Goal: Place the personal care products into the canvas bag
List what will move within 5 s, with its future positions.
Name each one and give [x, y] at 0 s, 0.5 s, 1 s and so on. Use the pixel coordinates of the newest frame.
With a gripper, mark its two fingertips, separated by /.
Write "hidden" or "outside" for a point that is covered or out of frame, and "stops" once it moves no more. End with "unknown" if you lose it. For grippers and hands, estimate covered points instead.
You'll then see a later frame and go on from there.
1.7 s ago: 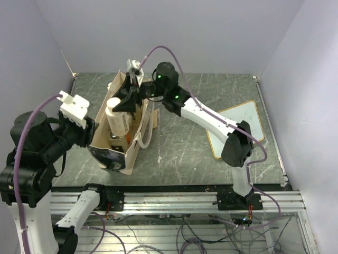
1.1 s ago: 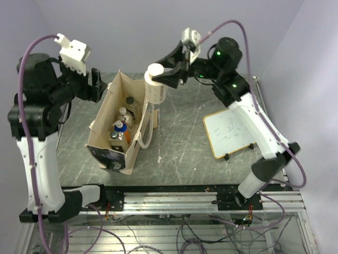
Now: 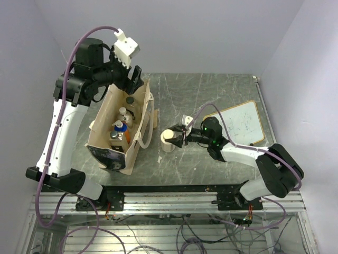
cream bottle with round cap: [168, 141] [169, 141] [169, 141] [169, 141] [169, 141] [169, 141] [169, 140] [170, 133] [168, 111] [134, 103] [115, 121]
left gripper: [130, 94]/[143, 83] [149, 111]/[161, 102] [158, 129]/[171, 123] [162, 138]/[176, 133] [162, 139]/[176, 136] [162, 140]/[176, 137] [162, 139]/[174, 137] [162, 132]/[174, 129] [155, 116]/[168, 109] [122, 114]/[137, 101] [106, 129]/[120, 116]
right gripper: [165, 140]/[169, 129] [169, 142]/[173, 126] [179, 132]/[189, 114] [188, 129]/[201, 116] [189, 129]/[202, 116] [190, 128]/[202, 115] [190, 127]/[203, 115] [189, 125]/[202, 112] [187, 116]/[199, 104] [171, 112]/[181, 98] [146, 126]/[150, 108]

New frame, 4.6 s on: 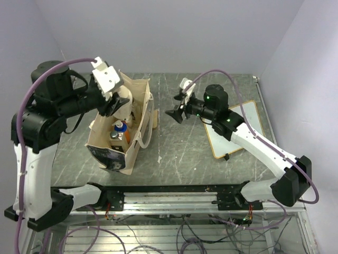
cream bottle with round cap: [121, 103] [113, 128] [112, 130] [111, 133] [110, 138] [110, 140] [110, 140] hidden hidden hidden hidden
left gripper: [111, 115]/[126, 101] [104, 135]/[118, 123] [104, 137]/[117, 124] [103, 138]/[116, 126] [102, 143]/[114, 131] [101, 145]/[112, 133] [102, 145]/[113, 133] [103, 146]/[114, 134] [105, 146]/[116, 136] [107, 145]/[118, 135] [110, 142]/[121, 133]
right gripper: [165, 112]/[174, 97] [139, 132]/[140, 112] [140, 122]/[144, 106] [145, 109]/[152, 95] [132, 141]/[137, 127] [119, 160]/[121, 148] [115, 157]/[117, 148] [113, 155]/[114, 149] [110, 153]/[112, 149] stops

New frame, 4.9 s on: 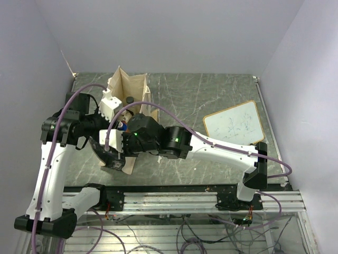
left gripper: [109, 142]/[120, 133] [113, 141]/[123, 132] [115, 143]/[125, 134] [115, 146]/[126, 138] [115, 147]/[125, 139] [115, 148]/[125, 140] [111, 140]/[124, 131] [113, 123]/[125, 111] [131, 103]/[145, 91] [161, 114]/[179, 103] [169, 120]/[186, 112]
right gripper: [109, 151]/[110, 148] [108, 151]/[109, 148] [107, 151]/[108, 148] [106, 152]/[107, 149] [106, 157]/[107, 150] [106, 161]/[108, 152] [112, 160]/[113, 145] [140, 130]/[143, 113] [201, 73]/[216, 68] [223, 84]/[236, 74] [228, 100]/[236, 88]

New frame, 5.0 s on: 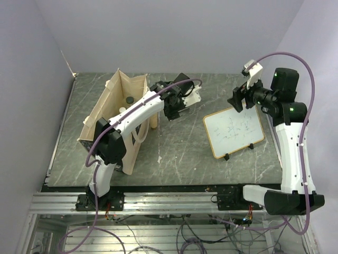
tan cosmetic tube: [154, 119] [154, 119] [154, 119] [155, 111] [160, 104] [153, 103] [126, 111] [120, 122] [126, 126] [130, 126] [132, 124]
left gripper: [169, 120]/[186, 112] [162, 120]/[178, 113] [159, 116]/[167, 113] [158, 112]/[163, 110] [150, 108]/[156, 103] [134, 110]/[141, 101] [110, 118]/[117, 110] [108, 123]/[115, 117] [118, 123]/[124, 119] [126, 120]/[131, 118] [127, 118]/[133, 117]
right gripper: [228, 101]/[236, 89] [221, 113]/[232, 100] [220, 115]/[230, 103] [219, 115]/[229, 102] [218, 112]/[228, 100] [217, 110]/[226, 98] [215, 109]/[223, 97] [213, 111]/[221, 99] [212, 113]/[220, 102] [212, 116]/[219, 104] [198, 115]/[203, 105]

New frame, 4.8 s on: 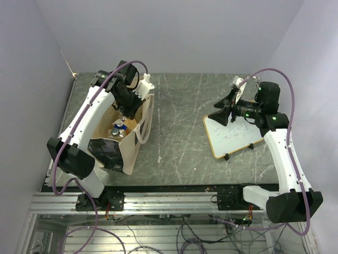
left gripper: [127, 119]/[133, 117] [127, 117]/[133, 116] [127, 117]/[133, 116] [128, 117]/[134, 116] [129, 117]/[135, 116] [131, 117]/[137, 115] [132, 117]/[139, 116] [132, 117]/[141, 115] [132, 116]/[143, 112] [127, 112]/[138, 105] [109, 107]/[123, 105]
right gripper: [208, 116]/[214, 105] [175, 113]/[178, 103] [151, 109]/[156, 99] [152, 105]/[154, 101] [151, 103]/[152, 100] [150, 102]/[151, 99] [151, 102]/[152, 99] [153, 102]/[154, 99] [154, 103]/[155, 99] [158, 104]/[160, 98] [185, 92]/[193, 86]

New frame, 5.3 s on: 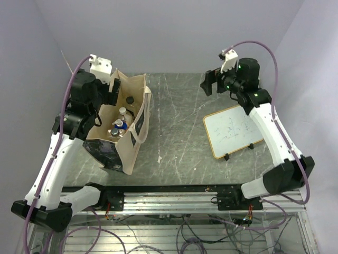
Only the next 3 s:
left gripper: [98, 104]/[114, 104] [78, 108]/[98, 107] [75, 119]/[97, 119] [72, 119]/[95, 118] [71, 119]/[94, 119] [71, 122]/[94, 122] [70, 124]/[94, 124]
right gripper: [201, 86]/[212, 79] [235, 103]/[249, 102] [242, 110]/[257, 110] [249, 114]/[264, 116] [253, 117]/[268, 120] stops

